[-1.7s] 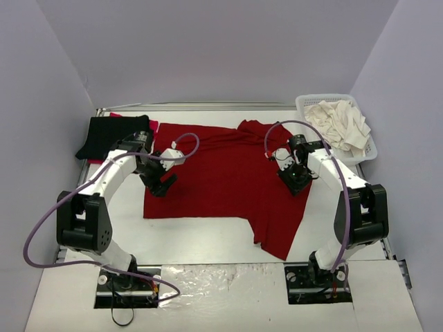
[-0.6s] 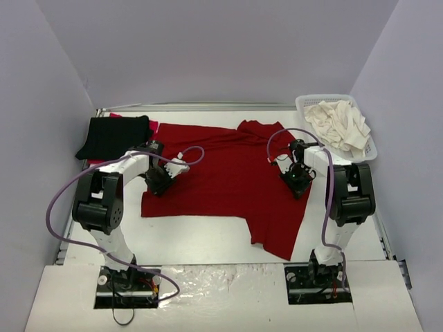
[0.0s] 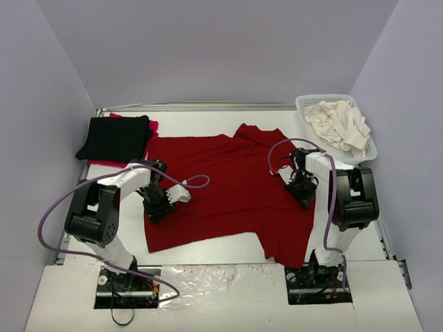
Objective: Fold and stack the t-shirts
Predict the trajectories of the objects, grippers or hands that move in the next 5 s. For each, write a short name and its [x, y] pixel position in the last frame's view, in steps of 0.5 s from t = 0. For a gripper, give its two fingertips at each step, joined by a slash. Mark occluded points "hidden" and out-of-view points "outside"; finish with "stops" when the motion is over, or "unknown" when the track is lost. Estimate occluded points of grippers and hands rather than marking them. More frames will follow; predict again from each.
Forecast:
left gripper: [155, 221]/[159, 219] [153, 188]/[167, 175] [151, 174]/[167, 155] [148, 175]/[164, 153] [151, 177]/[165, 155] [151, 179]/[165, 156] [150, 179]/[164, 156] stops
right gripper: [302, 205]/[306, 207] [287, 150]/[298, 167] [266, 124]/[280, 146] [245, 119]/[257, 139] [246, 118]/[256, 136] [248, 118]/[257, 135] [247, 117]/[254, 135] [246, 116]/[253, 135] [252, 127]/[255, 132] [253, 129]/[255, 132] [242, 125]/[245, 128]

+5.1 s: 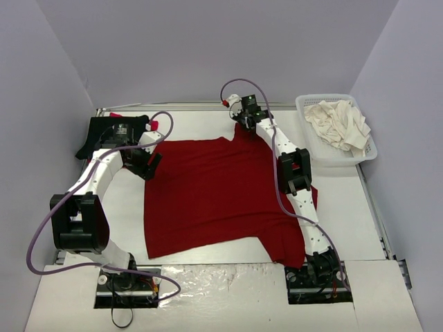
dark red t-shirt: [233, 194] [233, 194] [233, 193] [233, 193] [233, 192] [233, 192] [233, 192] [233, 192] [233, 191] [234, 186] [234, 176]
left gripper: [148, 179]/[161, 156] [149, 181]/[161, 157] [150, 183]/[162, 159] [150, 183]/[162, 160] [151, 182]/[162, 159] [155, 178]/[161, 155] [160, 173]/[163, 150] [163, 167]/[166, 146] [163, 161]/[165, 149] [164, 153]/[166, 150] [167, 142]/[169, 139]
right gripper: [241, 124]/[244, 127] [242, 123]/[245, 126] [243, 122]/[246, 125] [236, 122]/[245, 133] [237, 125]/[250, 140] [252, 132]/[266, 147] [264, 137]/[277, 153] [266, 139]/[278, 155] [268, 144]/[275, 153] [273, 146]/[276, 149] [273, 138]/[276, 140]

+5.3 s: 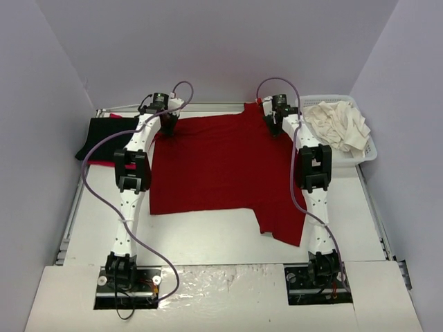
left gripper: [168, 135]/[170, 133] [176, 131]/[178, 129] [170, 122]/[181, 107] [159, 133]/[169, 108] [154, 159]/[162, 131] [151, 185]/[161, 159] [150, 218]/[169, 198] [151, 228]/[174, 211] [153, 221]/[175, 206] [155, 212]/[170, 202] [158, 203]/[160, 201]
right gripper: [272, 133]/[275, 135] [271, 130]/[274, 132] [255, 114]/[266, 128] [263, 136]/[278, 157] [281, 150]/[292, 175] [299, 154]/[303, 182] [304, 154]/[307, 183] stops

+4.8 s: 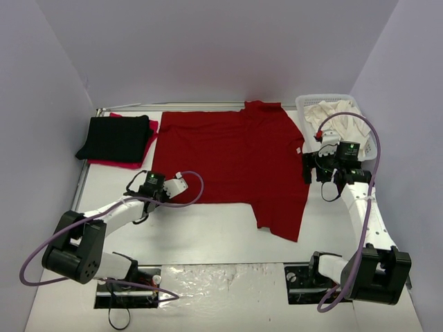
left gripper: [159, 203]/[161, 201] [156, 201]/[159, 199] [155, 199]/[157, 197] [151, 198]/[154, 196] [151, 197]/[153, 195] [150, 195]/[153, 193] [149, 187]/[152, 185] stops
right gripper: [305, 154]/[307, 183] [302, 154]/[312, 181] [288, 191]/[312, 209] [266, 228]/[295, 232] [257, 228]/[286, 232] [253, 228]/[282, 232] [253, 228]/[282, 232] [251, 235]/[282, 238] [248, 237]/[281, 241] [257, 233]/[264, 234] [259, 230]/[263, 231]

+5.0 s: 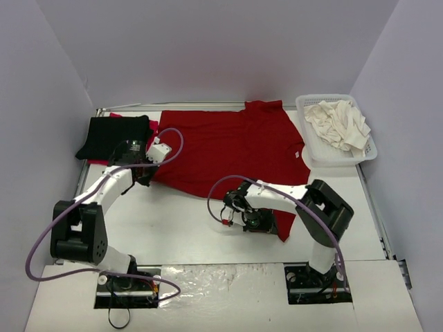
dark red t-shirt: [235, 160] [234, 160] [233, 159] [231, 154] [229, 149] stops
left gripper: [146, 185]/[149, 183] [143, 202]/[145, 200] [143, 205]/[145, 202] [144, 195]/[147, 193] [146, 183]/[149, 181] [149, 171]/[151, 169] [150, 170]/[161, 159] [147, 173]/[164, 156] [144, 189]/[162, 172] [144, 192]/[163, 173] [145, 193]/[163, 173]
right gripper: [259, 230]/[263, 231] [267, 217]/[271, 218] [283, 199]/[286, 201] [279, 171]/[283, 173] [274, 146]/[277, 147] [271, 139]/[275, 141] [261, 127]/[274, 138] [259, 119]/[275, 136] [269, 121]/[284, 139] [259, 138]/[272, 160] [254, 139]/[266, 160]

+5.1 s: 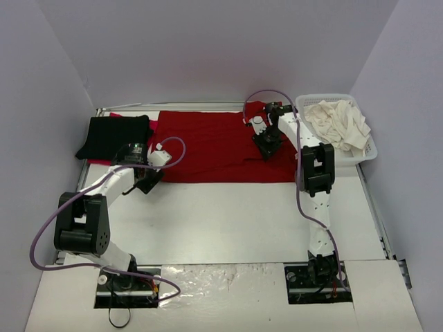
left gripper: [145, 193]/[163, 174] [146, 194]/[163, 174] [146, 194]/[163, 175] [146, 198]/[163, 179] [146, 200]/[164, 184] [149, 192]/[163, 181] [152, 183]/[155, 181] stops
right gripper: [253, 138]/[266, 159] [256, 139]/[264, 151] [257, 140]/[261, 143] [240, 132]/[253, 150] [251, 137]/[266, 156] [271, 142]/[285, 163] [274, 145]/[288, 167] [282, 155]/[297, 178] [292, 167]/[304, 186] [298, 175]/[305, 184] [302, 181]/[305, 183]

